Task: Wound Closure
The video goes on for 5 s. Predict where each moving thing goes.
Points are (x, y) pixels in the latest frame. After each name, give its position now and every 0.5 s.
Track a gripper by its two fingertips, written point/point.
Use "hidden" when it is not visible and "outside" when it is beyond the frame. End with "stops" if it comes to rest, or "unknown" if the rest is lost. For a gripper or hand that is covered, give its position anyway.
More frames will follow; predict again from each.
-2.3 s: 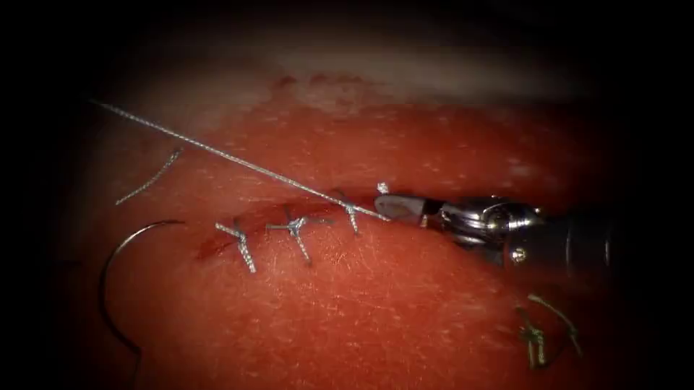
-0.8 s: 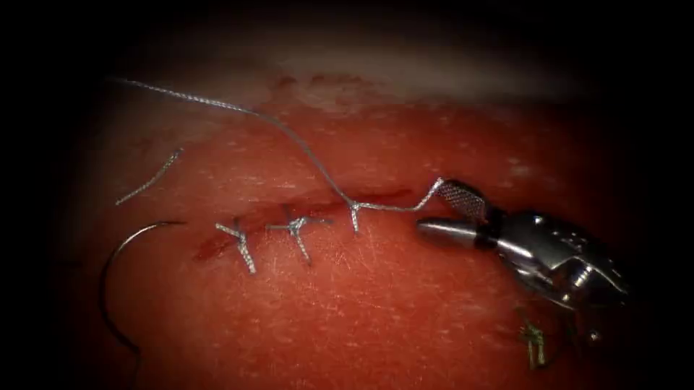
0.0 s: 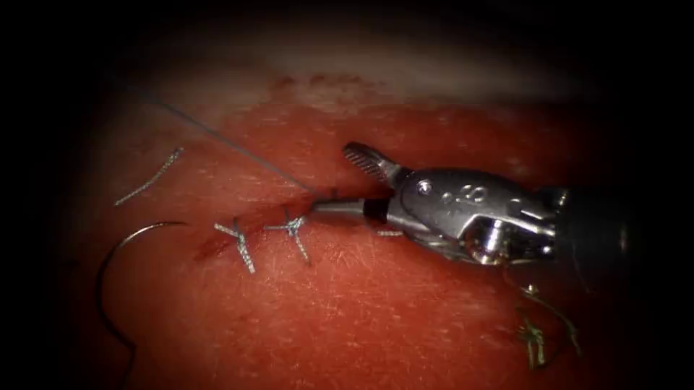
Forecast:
long braided suture thread: (222, 141) (217, 134) (217, 134) (267, 100) (301, 88) (369, 65) (282, 112) (298, 114) (293, 158) (292, 127) (288, 133)
left gripper: outside outside outside outside outside (243, 24)/(243, 30) (352, 101)/(354, 114) (297, 110)/(314, 155) (262, 161)/(279, 199) (209, 134)/(222, 166) (208, 160)/(212, 205)
right gripper: (346, 147)/(312, 207) (295, 144)/(261, 205) (294, 142)/(264, 200) (268, 166)/(261, 175) (320, 147)/(286, 207) (515, 154)/(486, 212) (523, 161)/(492, 219) (518, 164)/(488, 222) (517, 167)/(489, 224) (517, 169)/(488, 225) (514, 168)/(483, 226)

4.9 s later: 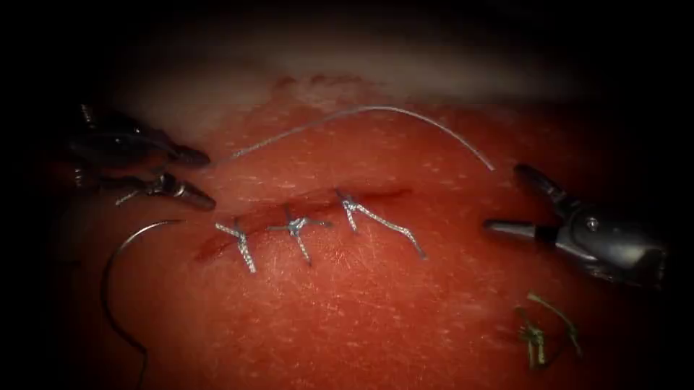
long braided suture thread: (287, 134) (293, 129) (294, 101) (289, 111) (338, 178) (334, 174) (332, 170) (322, 157) (301, 118) (298, 91) (298, 91)
short suture tail: (398, 230) (398, 230) (398, 230) (398, 230) (398, 230) (398, 230) (398, 230) (398, 222) (384, 199) (360, 181) (358, 180)
left gripper: (209, 161)/(215, 206) (203, 155)/(203, 202) (258, 182)/(264, 229) (376, 203)/(379, 251) (436, 233)/(426, 285) (432, 231)/(421, 278) (429, 230)/(418, 269) (425, 222)/(420, 244) (403, 190)/(402, 202) (376, 169)/(375, 181) (374, 168)/(373, 180)
right gripper: (515, 168)/(484, 225) (512, 169)/(481, 226) (509, 171)/(478, 230) (518, 176)/(486, 237) (518, 181)/(484, 243) (512, 182)/(478, 243) (507, 182)/(472, 243) (504, 183)/(470, 244) (477, 181)/(441, 241) (412, 169)/(373, 224) (348, 150)/(307, 200)

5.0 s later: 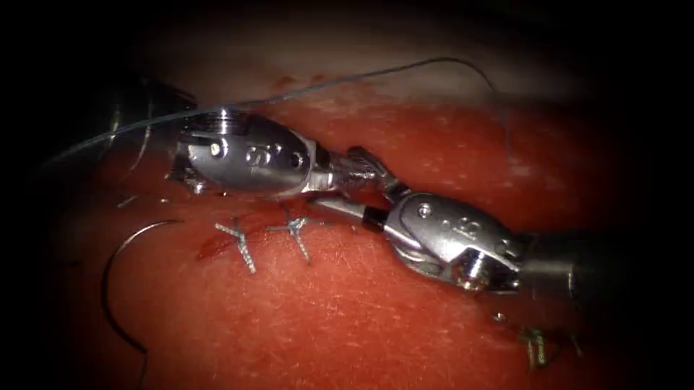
long braided suture thread: (298, 91) (298, 91) (298, 91) (298, 93) (303, 87) (304, 105) (299, 120) (295, 134) (298, 139) (307, 136) (316, 133)
short suture tail: (358, 180) (357, 177) (356, 176) (357, 178) (301, 158) (139, 152) (129, 163) (130, 176) stops
left gripper: (374, 168)/(373, 180) (373, 167)/(372, 178) (372, 164)/(371, 177) (375, 167)/(374, 179) (319, 150)/(316, 163) (165, 143)/(163, 152) outside outside outside outside (149, 252)/(146, 261)
right gripper: (350, 151)/(309, 200) (318, 139)/(286, 190) (300, 144)/(268, 193) (289, 172)/(280, 185) (335, 156)/(300, 203) (407, 166)/(370, 218) (410, 169)/(373, 221) (409, 172)/(371, 224) (405, 174)/(367, 226) (399, 174)/(362, 227) (394, 175)/(357, 228)

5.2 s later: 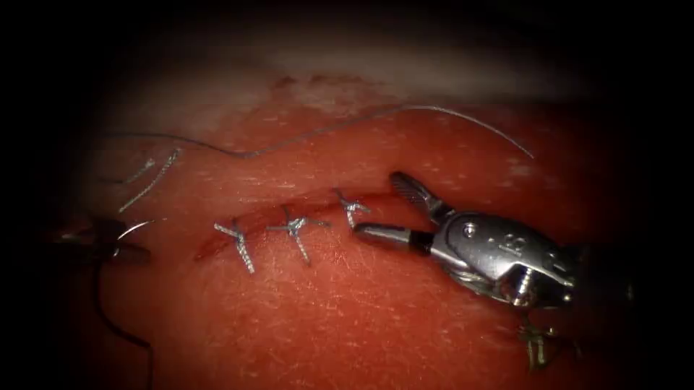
curved suture needle: (116, 277) (118, 274) (141, 269) (198, 244) (262, 214) (289, 206) (292, 210) (293, 206) (335, 217) (395, 236) (384, 210)
long braided suture thread: (320, 131) (324, 126) (330, 124) (317, 122) (300, 120) (293, 121) (293, 123) (284, 124) (262, 117) (247, 122) (241, 161)
left gripper: (149, 252)/(146, 261) (141, 238)/(139, 247) (162, 224)/(160, 232) (215, 196)/(214, 203) (276, 165)/(275, 172) (303, 156)/(302, 163) (307, 158)/(307, 165) (306, 150)/(308, 157) (302, 126)/(314, 145) (308, 111)/(330, 148) (326, 108)/(344, 154)
right gripper: (391, 175)/(355, 229) (384, 178)/(348, 231) (391, 188)/(355, 251) (359, 223)/(320, 290) (317, 262)/(275, 334) (299, 260)/(245, 327) (306, 247)/(244, 310) (306, 244)/(260, 287) (353, 254)/(338, 270) (422, 266)/(412, 284) (408, 241)/(402, 259)

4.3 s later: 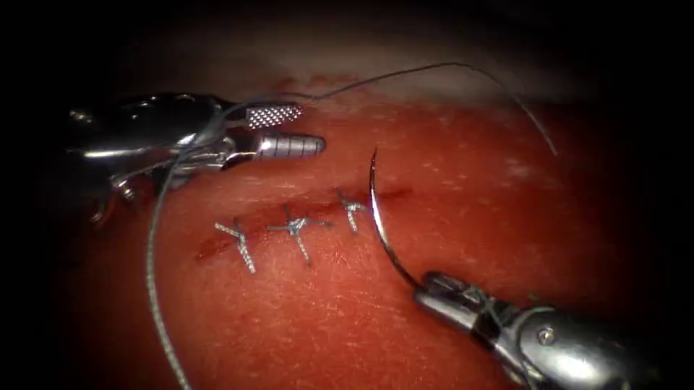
curved suture needle: (399, 246) (388, 220) (377, 194) (367, 174) (359, 178) (352, 182) (354, 181) (356, 176) (319, 182) (333, 198) (349, 197)
long braided suture thread: (249, 106) (244, 146) (238, 185) (233, 217) (235, 221) (236, 225) (236, 227) (268, 283) (311, 317) (349, 326) (380, 366)
left gripper: (301, 112)/(324, 145) (319, 109)/(338, 152) (336, 107)/(352, 158) (347, 110)/(359, 165) (332, 134)/(337, 172) (316, 159)/(316, 179) (314, 171)/(310, 180) (313, 165)/(310, 174) (285, 182)/(281, 190) (309, 217)/(306, 225) (339, 233)/(337, 241)
right gripper: (427, 276)/(416, 294) (413, 251)/(406, 269) (399, 226)/(396, 244) (387, 207)/(387, 225) (378, 215)/(380, 231) (370, 222)/(374, 236) (373, 221)/(376, 236) (433, 189)/(426, 259) (505, 176)/(475, 258) (509, 143)/(463, 221) (467, 143)/(420, 219)

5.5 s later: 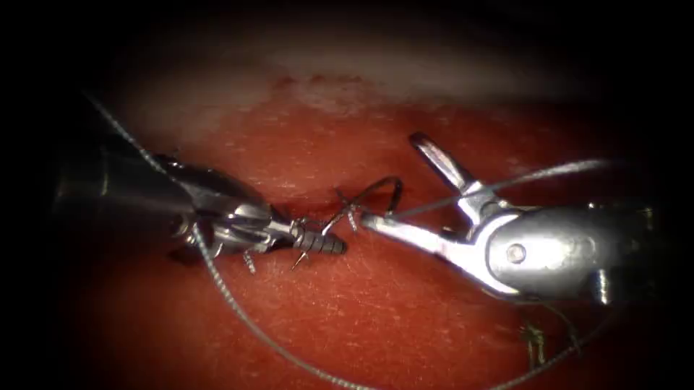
curved suture needle: (356, 207) (358, 211) (362, 213) (378, 210) (419, 209) (451, 171) (433, 144) (419, 145) (404, 161) (400, 172) (397, 184)
long braided suture thread: (363, 374) (363, 374) (361, 366) (375, 327) (378, 285) (393, 232) (402, 198) (406, 188) (400, 191) (394, 195) (388, 198)
left gripper: (347, 244)/(345, 251) (350, 248)/(348, 255) (359, 245)/(357, 252) (367, 236)/(367, 249) (341, 212)/(350, 252) (368, 226)/(381, 277) (377, 228)/(389, 275) (393, 234)/(406, 278) (381, 241)/(393, 284) stops
right gripper: (413, 136)/(362, 220) (388, 134)/(347, 208) (381, 148)/(362, 173) (396, 155)/(381, 176) (427, 155)/(414, 179) (446, 119)/(439, 142) (425, 98)/(421, 121) (409, 101)/(407, 123) (393, 117)/(390, 139) (389, 130)/(386, 150) (384, 142)/(382, 162)

